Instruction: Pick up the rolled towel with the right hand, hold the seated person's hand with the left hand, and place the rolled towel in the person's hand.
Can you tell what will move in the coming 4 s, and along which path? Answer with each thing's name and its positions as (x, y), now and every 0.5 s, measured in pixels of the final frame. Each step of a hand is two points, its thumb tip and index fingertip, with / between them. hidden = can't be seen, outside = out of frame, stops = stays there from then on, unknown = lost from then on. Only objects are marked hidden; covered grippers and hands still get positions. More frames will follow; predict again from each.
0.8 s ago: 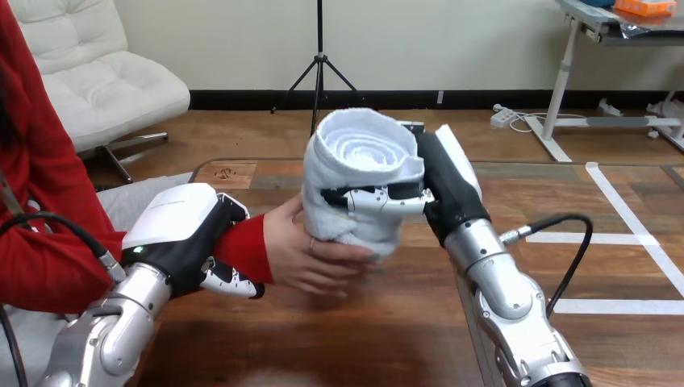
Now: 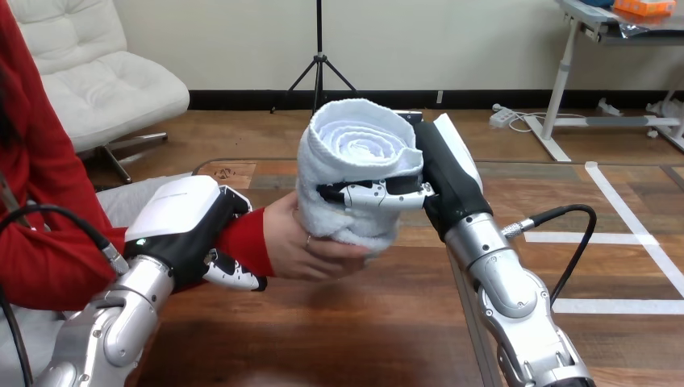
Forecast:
rolled white towel: (357, 176) (356, 175) (355, 174) (353, 172) (351, 163) (348, 155) (343, 160) (337, 174) (331, 188)
left robot hand: (263, 284)/(256, 221) (263, 285)/(256, 222) (264, 285)/(256, 222) (266, 284)/(258, 220) (275, 280)/(266, 210) (284, 275)/(275, 199) (292, 268)/(271, 188) (298, 260)/(260, 177) (305, 252)/(249, 166)
right robot hand: (318, 191)/(351, 125) (317, 190)/(349, 124) (316, 189)/(348, 123) (317, 185)/(348, 120) (323, 171)/(352, 112) (330, 157)/(356, 105) (359, 157)/(366, 111) (402, 166)/(380, 127) (446, 174)/(394, 143)
person's hand: (372, 252)/(315, 189) (367, 249)/(314, 190) (363, 245)/(313, 191) (359, 241)/(311, 190) (358, 230)/(309, 183) (357, 219)/(306, 177) (349, 223)/(299, 181) (337, 238)/(290, 191) (325, 252)/(281, 202)

